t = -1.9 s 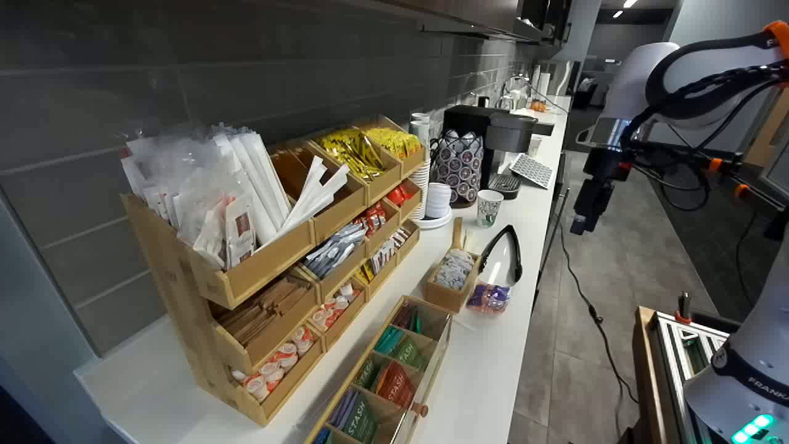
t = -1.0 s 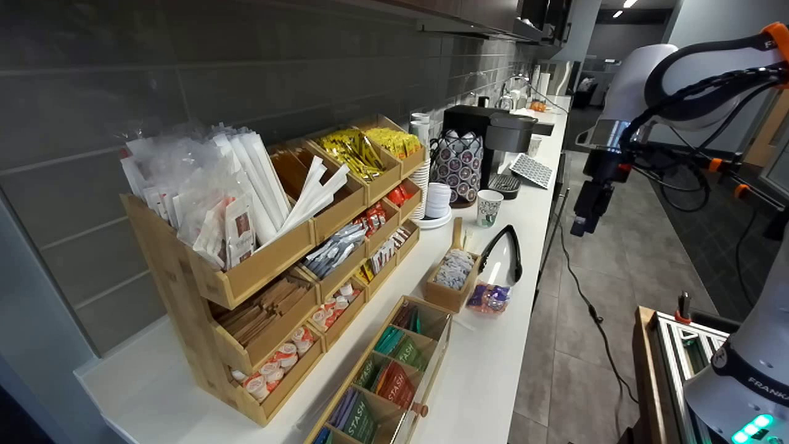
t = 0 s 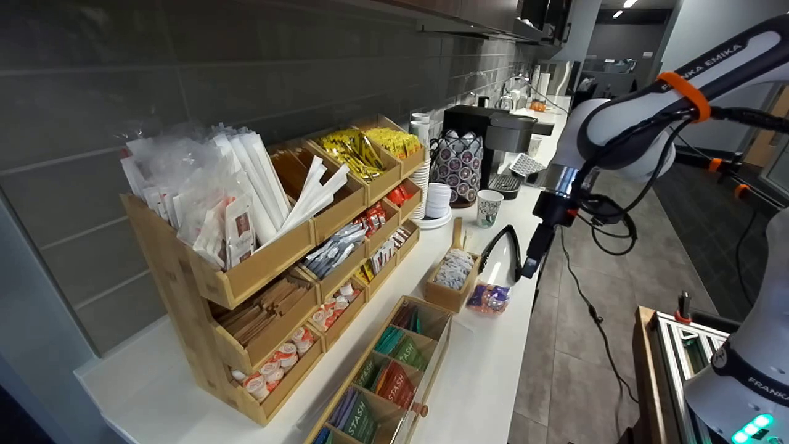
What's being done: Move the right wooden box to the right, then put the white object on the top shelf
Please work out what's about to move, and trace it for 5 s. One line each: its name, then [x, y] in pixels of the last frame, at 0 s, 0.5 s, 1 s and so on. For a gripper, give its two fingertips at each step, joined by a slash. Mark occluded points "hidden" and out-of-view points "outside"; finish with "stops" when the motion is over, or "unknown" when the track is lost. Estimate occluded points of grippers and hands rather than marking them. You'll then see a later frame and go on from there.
small wooden box of packets: [452, 275] [452, 275] [452, 275] [451, 275] [453, 271] [455, 267] [457, 264] [459, 262] stops
gripper: [530, 271]/[526, 277] [507, 298]/[507, 306] [473, 309]/[473, 311] [447, 310]/[447, 310] [437, 300]/[437, 300] [442, 285]/[442, 285] [450, 274]/[450, 274] [445, 275]/[444, 278] [439, 278]/[434, 294] [432, 276]/[423, 296] [427, 284]/[418, 302]

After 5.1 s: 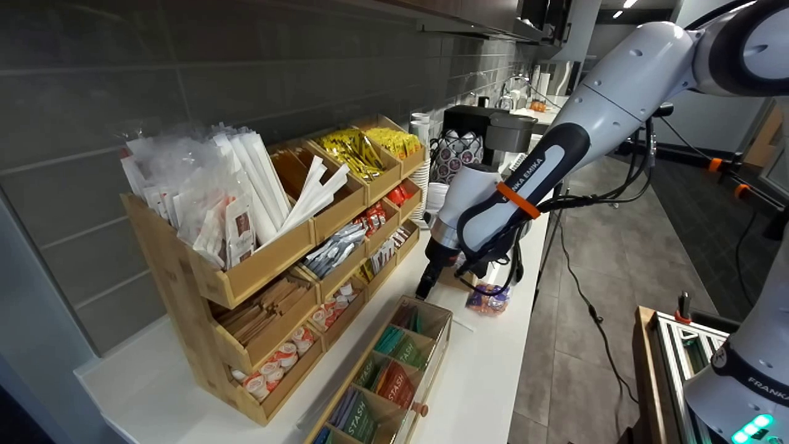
white paper-wrapped straw: [443, 312] [442, 313] [444, 308] [444, 308] [444, 308] [444, 308] [444, 308] [444, 308] [443, 308] [441, 306] [439, 295]
gripper: [426, 288]/[418, 303] [421, 295]/[418, 299] [418, 296]/[418, 296] [415, 279]/[415, 279] [430, 270]/[425, 278] [431, 277]/[420, 294] [428, 284]/[416, 302] [424, 292]/[416, 304] [421, 293]/[420, 295] [418, 294]/[418, 294] [410, 285]/[409, 285]

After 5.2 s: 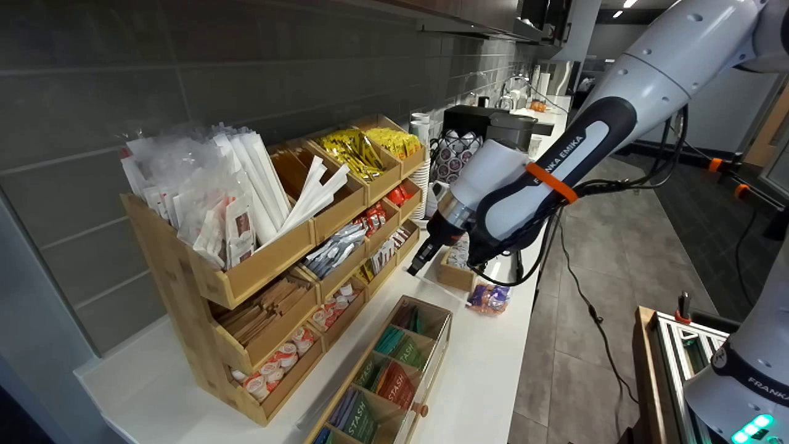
white paper-wrapped straw: [439, 289] [440, 266] [421, 269] [404, 269] [403, 244] [402, 219] [388, 198] [363, 180] [355, 173] [346, 161] [316, 142]
gripper: [411, 274]/[411, 274] [421, 242]/[421, 243] [385, 242]/[384, 242] [375, 237]/[375, 238] [394, 204]/[394, 204] [391, 192]/[391, 192] [379, 148]/[379, 148] [359, 139]/[358, 139] [352, 134]/[352, 134] [350, 117]/[350, 117] [324, 94]/[323, 93]

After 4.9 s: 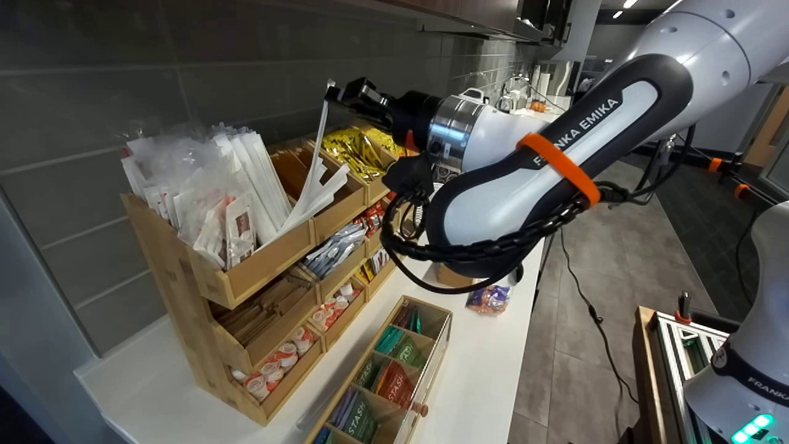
white paper-wrapped straw: [319, 139] [300, 159] [292, 179] [290, 193] [290, 201] stops
gripper: [327, 93]/[327, 93] [307, 112]/[307, 111] [300, 135]/[299, 134] [299, 150]/[299, 150] [301, 161]/[298, 160] [317, 157]/[293, 143] [339, 140]/[305, 112] [357, 132]/[319, 107] [387, 122]/[347, 105] [414, 137]/[373, 128] [429, 133]/[388, 123]

